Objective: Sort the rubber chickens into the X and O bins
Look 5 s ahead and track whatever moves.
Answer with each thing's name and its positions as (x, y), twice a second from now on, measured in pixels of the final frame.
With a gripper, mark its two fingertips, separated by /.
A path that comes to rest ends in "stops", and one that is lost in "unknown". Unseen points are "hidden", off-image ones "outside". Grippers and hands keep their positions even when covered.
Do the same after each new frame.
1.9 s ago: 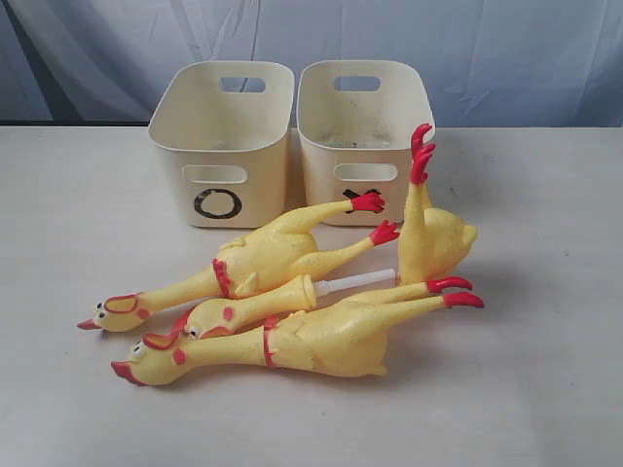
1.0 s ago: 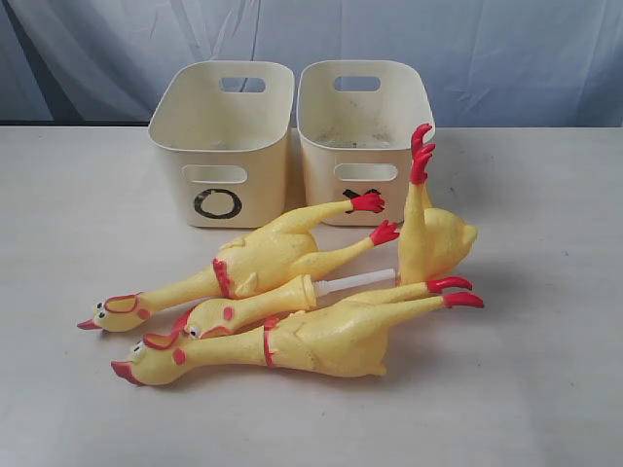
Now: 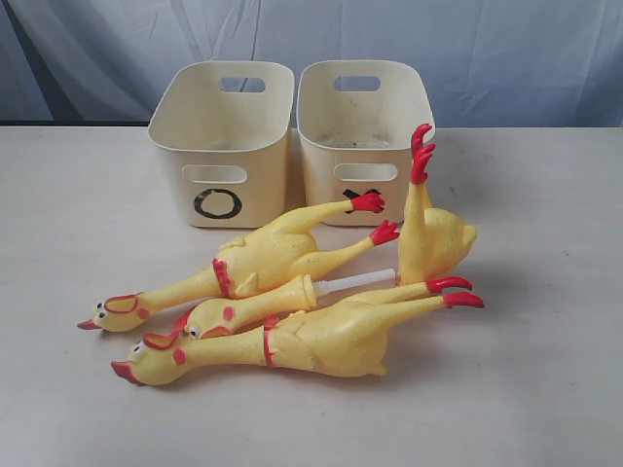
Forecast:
headless rubber chicken body: (431, 232) (431, 232) (431, 232) (431, 232) (431, 232) (431, 232) (431, 232) (431, 232) (431, 192) (423, 130) (415, 69)
robot's right gripper: outside outside outside (505, 184)/(505, 184) (446, 188)/(475, 171) (414, 186)/(474, 154) (405, 176)/(466, 151) (394, 178)/(443, 159) (408, 172)/(426, 165) (439, 110)/(460, 103) outside

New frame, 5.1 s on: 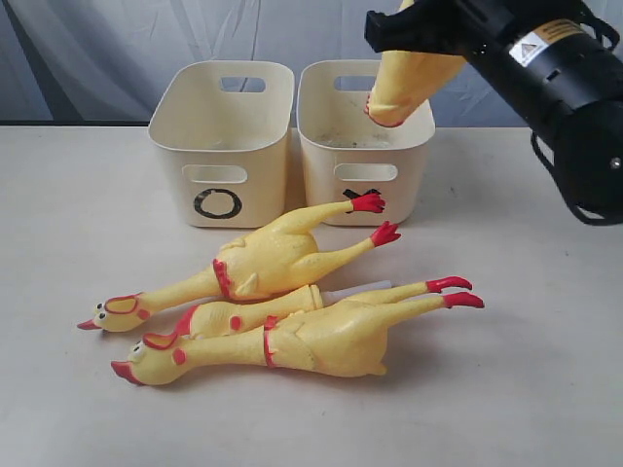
headless rubber chicken body: (414, 56) (369, 97) (367, 142) stops
robot's right gripper: outside (339, 22)/(355, 14) (338, 76)/(352, 69) (318, 74)/(381, 46) (319, 38)/(388, 10) (321, 59)/(391, 25) (310, 154)/(367, 113) (318, 216)/(358, 176) (346, 151)/(346, 151) (381, 153)/(381, 153) (464, 231)/(464, 231)

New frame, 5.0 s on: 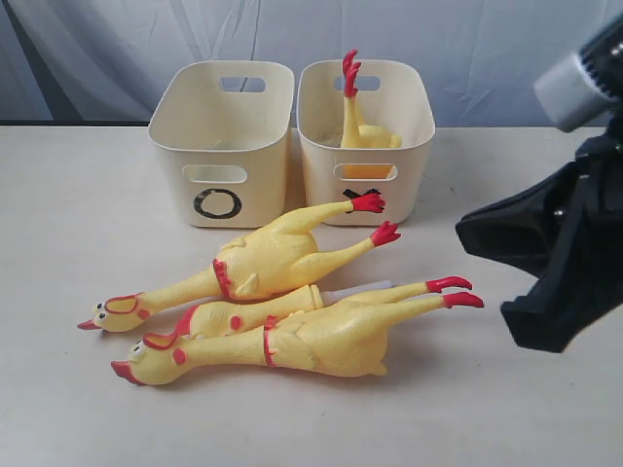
whole rubber chicken: (253, 264) (253, 264) (253, 264) (253, 264) (253, 264) (253, 264) (256, 262) (260, 260) (266, 244) (256, 156) (176, 54)
robot's left gripper: outside (33, 222)/(34, 222) (122, 269)/(123, 269) (141, 241)/(146, 249) (161, 238)/(180, 283) (159, 264)/(173, 309) (163, 285)/(167, 301) (164, 294)/(166, 307) (169, 267)/(170, 280) (172, 205)/(179, 217) (137, 117)/(148, 120)
robot's right gripper: (464, 231)/(464, 231) (501, 210)/(502, 210) (499, 212)/(499, 212) (498, 213)/(498, 213) (492, 217)/(492, 217) (492, 222)/(492, 222) stops

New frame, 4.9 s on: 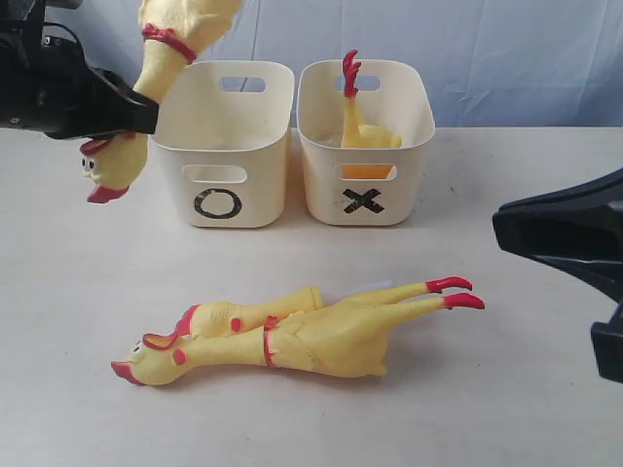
whole rubber chicken: (175, 41) (179, 104) (177, 125) (189, 134) (201, 143) (212, 152) stops
robot's left gripper: (145, 107)/(156, 111) (134, 149)/(145, 150) (136, 164)/(147, 164) (134, 161)/(152, 161) (134, 131)/(162, 130) (117, 70)/(173, 70) (92, 8)/(106, 11) (50, 64)/(50, 64) (74, 186)/(74, 186) (171, 314)/(172, 320) (221, 326)/(222, 386)

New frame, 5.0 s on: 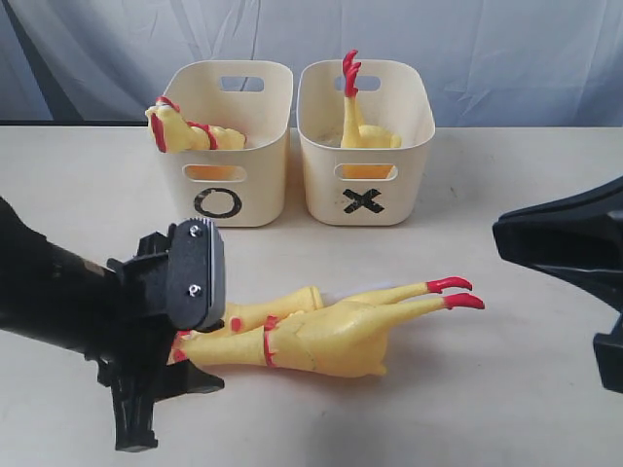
whole rubber chicken: (302, 340) (302, 340) (302, 341) (313, 363) (345, 272) (348, 124) (319, 38) (245, 10) (256, 10) (274, 53) (260, 72)
robot's left gripper: (221, 326)/(222, 386) (217, 324)/(218, 378) (215, 343)/(216, 371) (219, 362)/(219, 388) (259, 325)/(267, 348) (296, 213)/(315, 220) (294, 127)/(315, 126) (251, 66)/(265, 48) (282, 45)/(293, 22) (324, 98)/(333, 76) (304, 109)/(312, 87)

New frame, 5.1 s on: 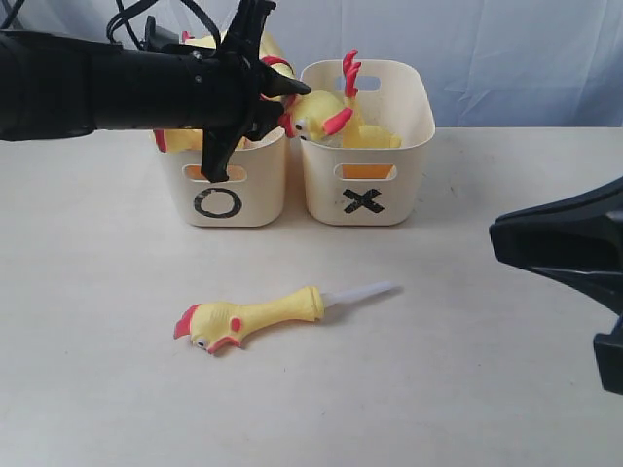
whole rubber chicken: (255, 74) (255, 91) (256, 103) (259, 108) (260, 113) stops
robot's left gripper: (301, 108)/(309, 87) (300, 121)/(307, 99) (288, 128)/(294, 107) (288, 128)/(294, 107) (292, 137)/(307, 86) (271, 78)/(285, 17) (227, 12)/outside (210, 62)/(210, 62) (138, 263)/(139, 264) (80, 338)/(81, 338) (67, 311)/(67, 312)
robot's right gripper: (489, 238)/(489, 238) (489, 238)/(489, 238) (489, 238)/(489, 238) (489, 238)/(489, 238) (489, 238)/(489, 238) (489, 238)/(489, 238) (489, 238)/(489, 238) (489, 240)/(489, 240) (482, 232)/(482, 232) (377, 254)/(377, 254) (273, 296)/(273, 296)

